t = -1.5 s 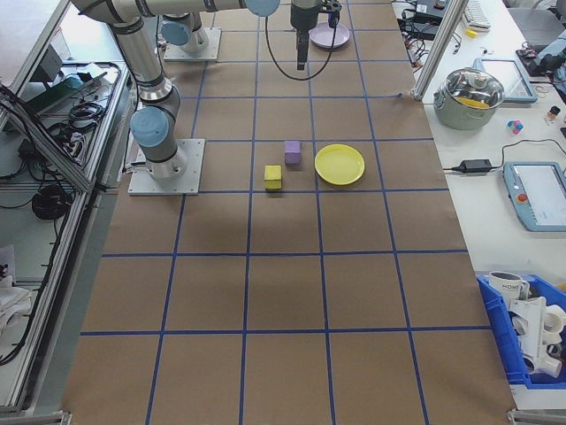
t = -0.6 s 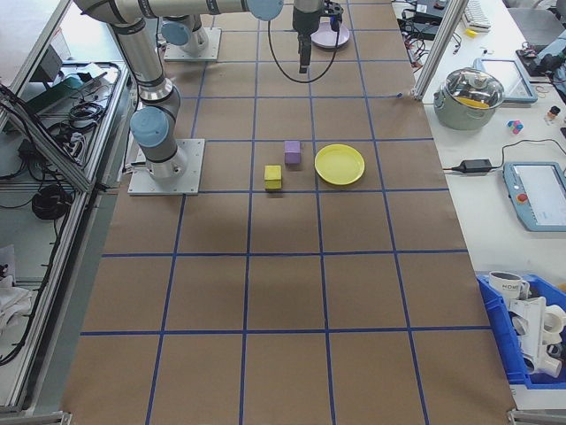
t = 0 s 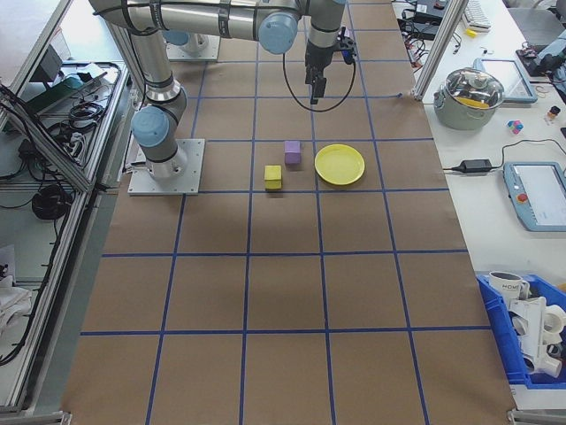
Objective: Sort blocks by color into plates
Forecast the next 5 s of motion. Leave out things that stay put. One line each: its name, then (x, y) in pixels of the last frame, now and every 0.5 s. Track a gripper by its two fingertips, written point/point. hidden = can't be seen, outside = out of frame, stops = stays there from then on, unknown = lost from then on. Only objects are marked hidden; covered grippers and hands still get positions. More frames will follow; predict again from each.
yellow block: (273, 177) (273, 177) (273, 177) (273, 177) (280, 175) (291, 172) (302, 170) (320, 166) (339, 162) (346, 161) (346, 162)
left gripper: (314, 104)/(319, 97) (298, 133)/(301, 121) (283, 163)/(283, 146) (277, 182)/(276, 164) (284, 185)/(282, 169) (296, 181)/(294, 166) (307, 177)/(305, 164) (323, 171)/(322, 160) (341, 166)/(340, 156) (335, 163)/(333, 153) (318, 161)/(314, 150)

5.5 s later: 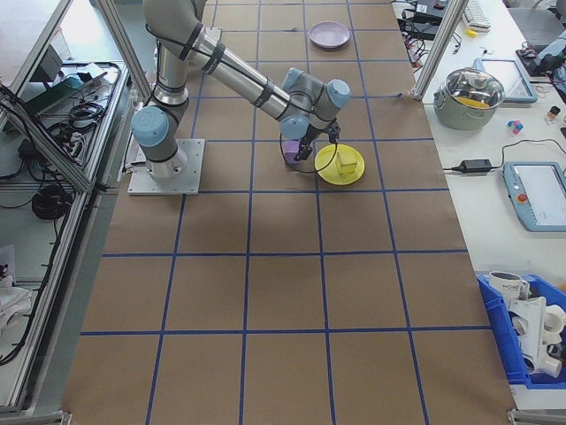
purple block: (293, 152) (297, 149) (299, 137) (295, 106) (291, 75) stops
left gripper: (299, 159)/(294, 148) (300, 157)/(297, 145) (300, 146)/(298, 134) (296, 113)/(295, 102) (292, 81)/(292, 71) (293, 79)/(293, 70) (294, 83)/(294, 73) (293, 87)/(294, 76) (293, 86)/(294, 76) (293, 79)/(293, 71) (293, 73)/(293, 65)

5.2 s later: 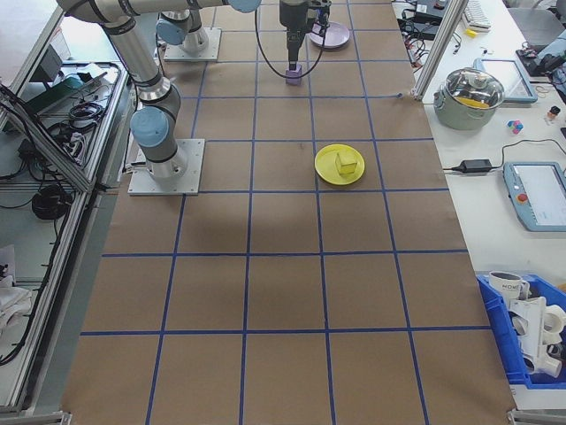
purple block: (293, 75) (293, 75) (293, 75) (293, 75) (293, 75) (294, 72) (298, 61) (301, 51) (313, 32) (325, 21) (329, 22)
right gripper: (302, 38)/(302, 30) (299, 51)/(299, 42) (297, 62)/(297, 53) (296, 68)/(296, 59) (294, 73)/(295, 64) (295, 74)/(296, 65) (298, 63)/(299, 55) (301, 53)/(302, 44) (313, 34)/(314, 26) (324, 23)/(324, 15) (328, 24)/(329, 16)

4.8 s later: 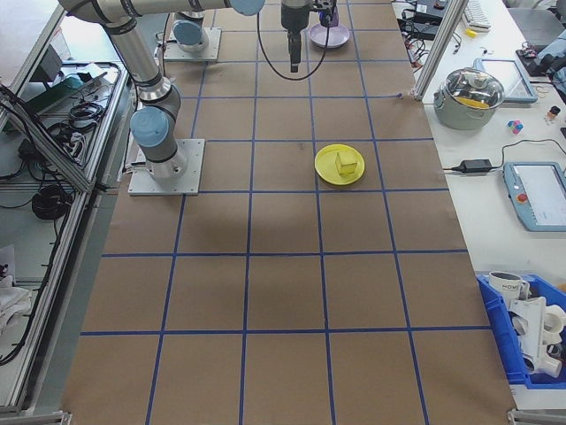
purple block: (330, 19) (329, 26) (328, 32) stops
right gripper: (329, 21)/(329, 13) (327, 28)/(328, 20) (326, 33)/(327, 25) (326, 32)/(327, 24) (325, 29)/(326, 21) (325, 24)/(325, 16) outside outside outside outside outside

